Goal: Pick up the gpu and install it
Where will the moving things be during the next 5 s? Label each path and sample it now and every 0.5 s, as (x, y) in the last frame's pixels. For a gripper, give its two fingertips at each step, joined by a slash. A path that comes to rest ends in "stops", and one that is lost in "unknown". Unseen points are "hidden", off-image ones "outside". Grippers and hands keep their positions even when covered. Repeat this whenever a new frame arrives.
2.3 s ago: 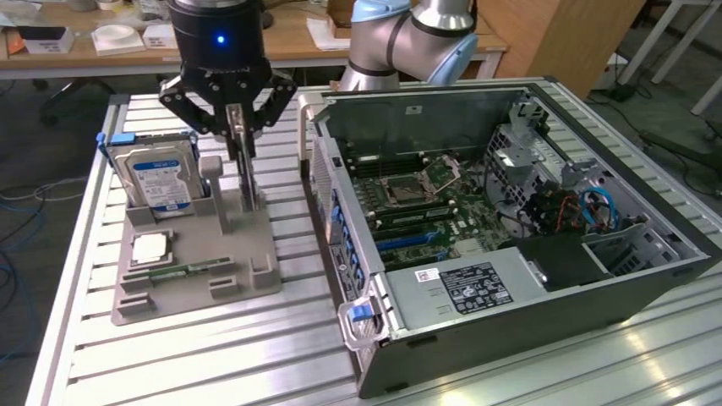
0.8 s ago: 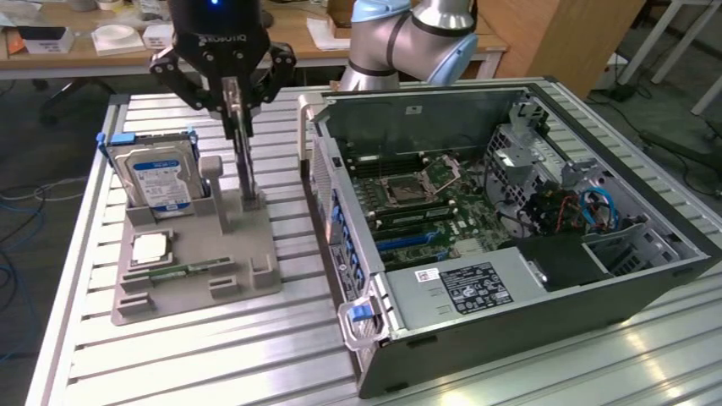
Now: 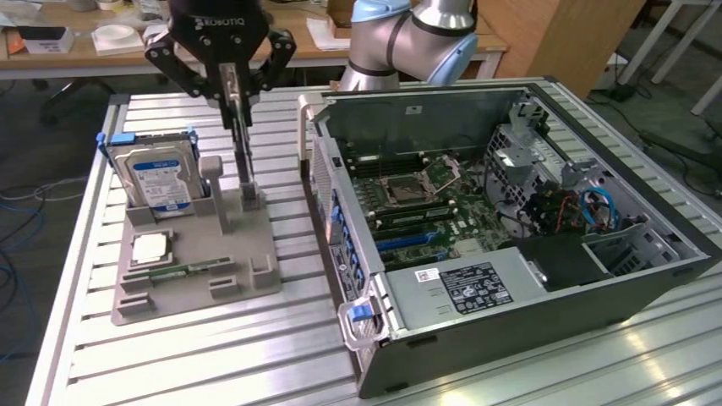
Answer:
graphics card: (238, 124) (242, 122) (246, 120) (250, 118) (260, 117) (272, 116) (283, 115) (295, 114) (307, 114) (318, 113) (331, 111)
gripper: (246, 126)/(230, 127) (245, 121)/(229, 123) (246, 121)/(231, 123) (255, 121)/(240, 122) (266, 120)/(251, 121) (277, 119)/(262, 120) (289, 118)/(274, 119) (300, 117)/(286, 118) (312, 116)/(297, 117) (323, 115)/(309, 116) (335, 114)/(321, 115)

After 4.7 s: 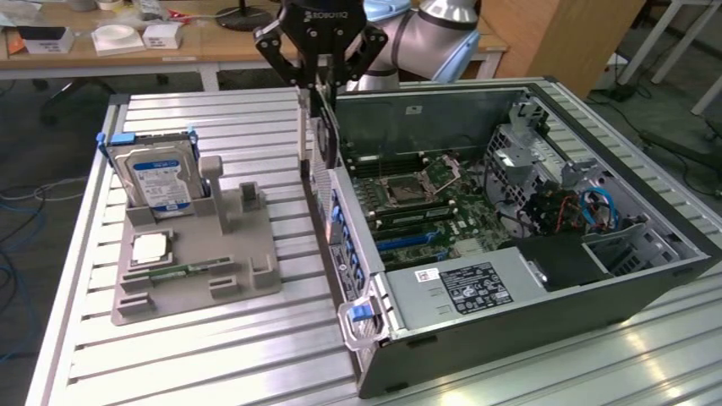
graphics card: (323, 113) (336, 111) (349, 110) (361, 109) (373, 109) (384, 108) (396, 107) (407, 107) (419, 106) (429, 106) (438, 105)
gripper: (328, 114)/(314, 116) (339, 113)/(325, 115) (351, 112)/(337, 114) (362, 111)/(349, 113) (374, 111)/(361, 112) (386, 110)/(373, 111) (397, 109)/(384, 110) (408, 108)/(396, 109) (419, 107)/(407, 108) (431, 106)/(419, 107) (441, 105)/(430, 106)

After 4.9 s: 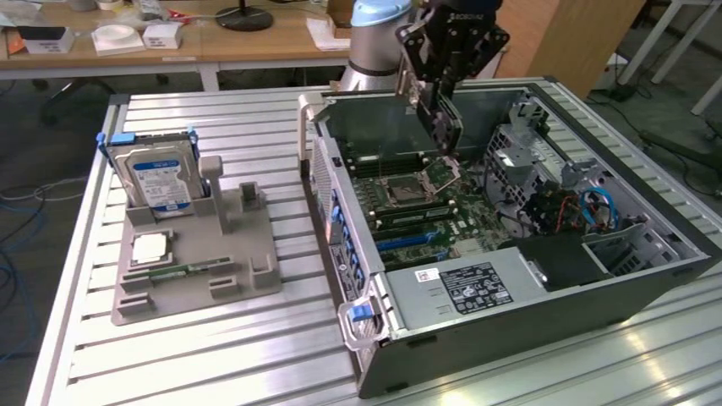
graphics card: (437, 105) (445, 104) (450, 104) (455, 104) stops
gripper: (440, 105)/(428, 107) (448, 105)/(437, 106) (455, 104)/(443, 105) (460, 104)/(449, 105) (465, 105)/(453, 106) stops

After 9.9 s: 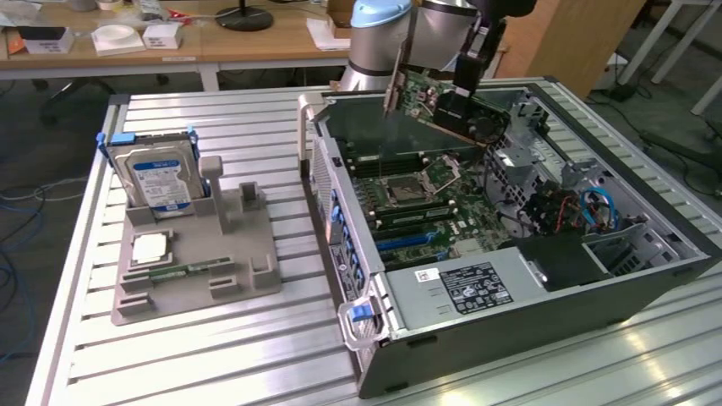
graphics card: (447, 108) (446, 109) (445, 111) (444, 113) (444, 114) (443, 117) (443, 119) (443, 121) (442, 123) stops
gripper: (460, 104)/(457, 111) (460, 105)/(457, 112) (459, 107)/(458, 114) (459, 109)/(458, 116) (458, 112)/(458, 119) (458, 113)/(458, 120) (457, 114)/(458, 122) (456, 116)/(458, 124) (455, 119)/(457, 126) stops

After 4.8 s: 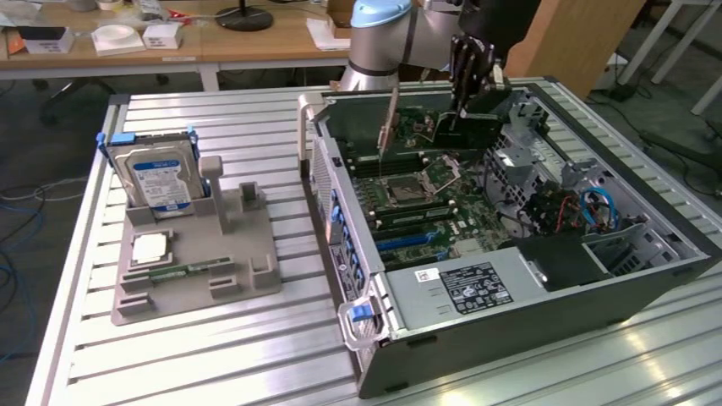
graphics card: (441, 127) (441, 131) (441, 134) (441, 137) (441, 141) (439, 147) (438, 152) (436, 158) (435, 163) (434, 168) (433, 173)
gripper: (454, 122)/(457, 130) (454, 124)/(458, 131) (456, 124)/(461, 132) (455, 128)/(460, 135) (454, 132)/(458, 140) (452, 138)/(456, 146) (451, 144)/(456, 152) (449, 148)/(454, 155) (448, 153)/(453, 161) (446, 158)/(451, 166) (445, 164)/(450, 172)

